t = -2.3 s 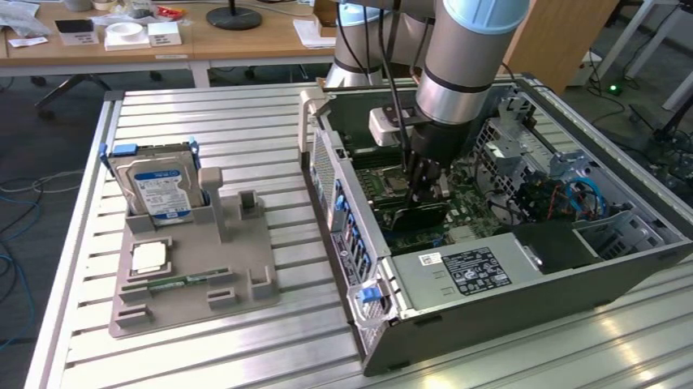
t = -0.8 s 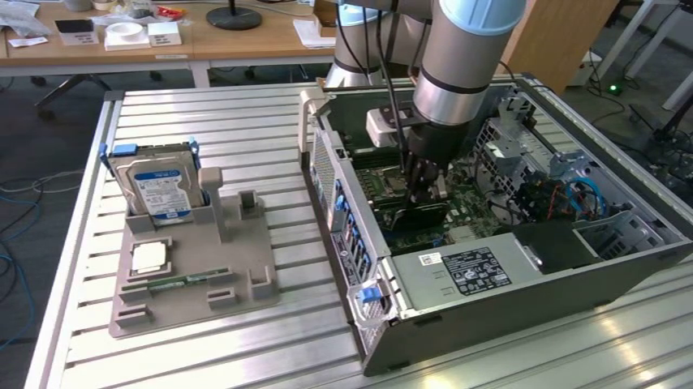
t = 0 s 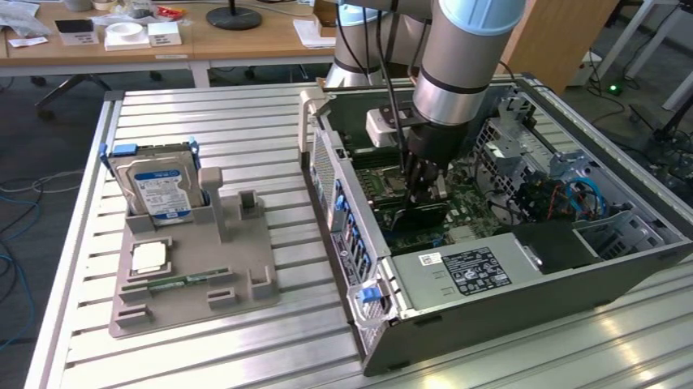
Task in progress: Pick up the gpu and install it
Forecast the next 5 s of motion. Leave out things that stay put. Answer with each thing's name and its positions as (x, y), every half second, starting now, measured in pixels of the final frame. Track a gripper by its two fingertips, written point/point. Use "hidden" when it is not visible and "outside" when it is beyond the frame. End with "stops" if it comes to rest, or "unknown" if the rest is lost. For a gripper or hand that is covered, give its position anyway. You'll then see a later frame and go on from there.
gripper: (409, 206)/(409, 207) (409, 206)/(409, 207) (409, 206)/(409, 207) (409, 206)/(409, 206) (409, 204)/(409, 204) (410, 203)/(410, 203) (410, 201)/(410, 201) (412, 197)/(412, 197) stops

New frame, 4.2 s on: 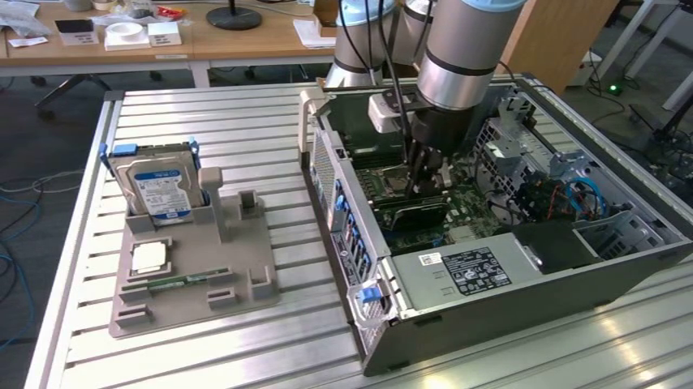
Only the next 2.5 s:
gripper: (412, 197)/(412, 197) (412, 195)/(412, 195) (414, 191)/(414, 191) (415, 186)/(415, 187) (416, 182)/(417, 183) (418, 179)/(418, 179)

